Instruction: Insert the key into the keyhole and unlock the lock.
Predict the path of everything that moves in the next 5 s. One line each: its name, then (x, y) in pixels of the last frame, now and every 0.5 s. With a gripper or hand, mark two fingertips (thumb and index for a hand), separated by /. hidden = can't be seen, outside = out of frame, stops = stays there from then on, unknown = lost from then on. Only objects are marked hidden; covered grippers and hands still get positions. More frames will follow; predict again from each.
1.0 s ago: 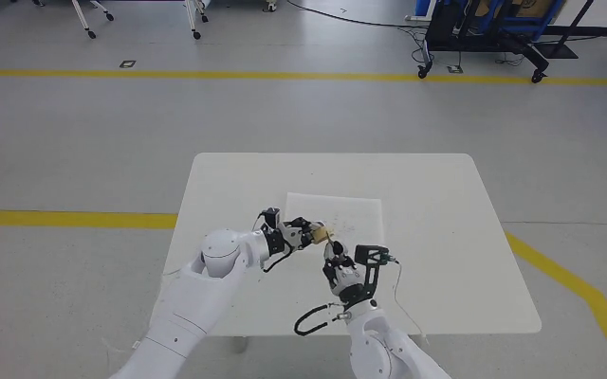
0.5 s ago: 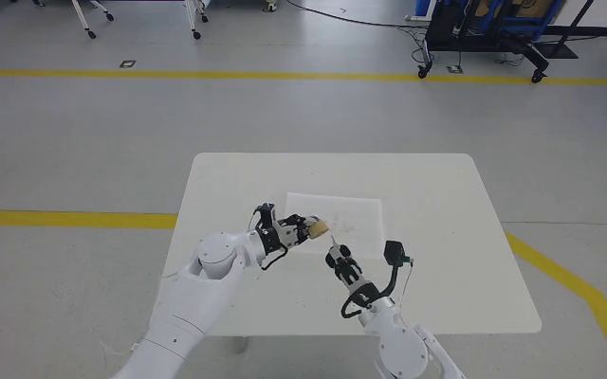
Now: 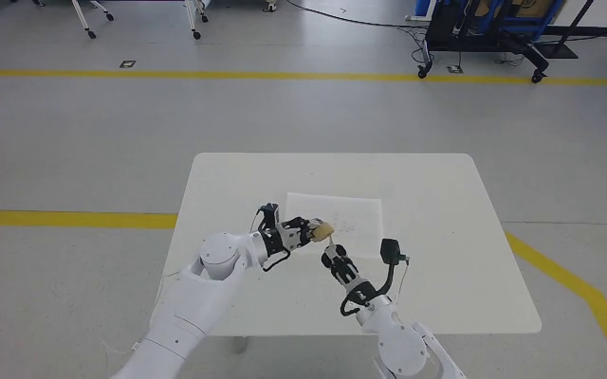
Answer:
brass padlock: (321, 229) (315, 232) (316, 237) (321, 237) (317, 240) (318, 243) stops
small silver key: (331, 243) (326, 249) (320, 255) (326, 251) (320, 258) (322, 260) (322, 262) (322, 268) (322, 267) (322, 264) (323, 259)
robot's left gripper: (325, 222)/(325, 222) (321, 221)/(321, 221) (322, 229)/(322, 228) (324, 231)/(324, 230) (322, 232)/(322, 231) (324, 236)/(324, 235) (325, 236)/(325, 236) (321, 237)/(321, 237) (323, 242)/(323, 242) (324, 245)/(324, 245) (327, 249)/(327, 248)
robot's right gripper: (326, 247)/(326, 247) (321, 251)/(321, 251) (315, 261)/(315, 261) (319, 258)/(320, 258) (313, 266)/(313, 266) (314, 267)/(315, 267) (313, 269)/(314, 270) (316, 278)/(316, 278) (315, 275)/(315, 275) (316, 274)/(316, 274) (321, 266)/(321, 267)

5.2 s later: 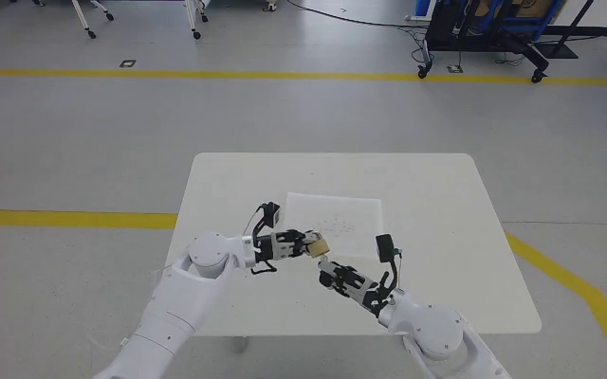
brass padlock: (317, 244) (317, 227) (319, 220) (319, 222) (320, 225) (322, 226) (322, 228) (321, 233) (320, 238) (329, 236) (331, 231)
small silver key: (323, 258) (325, 237) (325, 231) (326, 234) (327, 237) (331, 238) (330, 241) (326, 246) (321, 252) (333, 248) (336, 242)
robot's left gripper: (322, 238)/(322, 237) (323, 214)/(323, 214) (324, 210)/(323, 210) (323, 212)/(323, 212) (326, 217)/(326, 216) (327, 218)/(327, 218) (331, 222)/(331, 222) (326, 218)/(326, 218) (323, 221)/(323, 221) (333, 227)/(333, 227) (318, 227)/(330, 200)
robot's right gripper: (318, 262)/(322, 270) (319, 255)/(330, 282) (353, 230)/(329, 271) (331, 234)/(322, 254) (331, 231)/(324, 248) (326, 239)/(326, 240) (342, 231)/(341, 232) (344, 228)/(334, 243) (400, 207)/(362, 250) stops

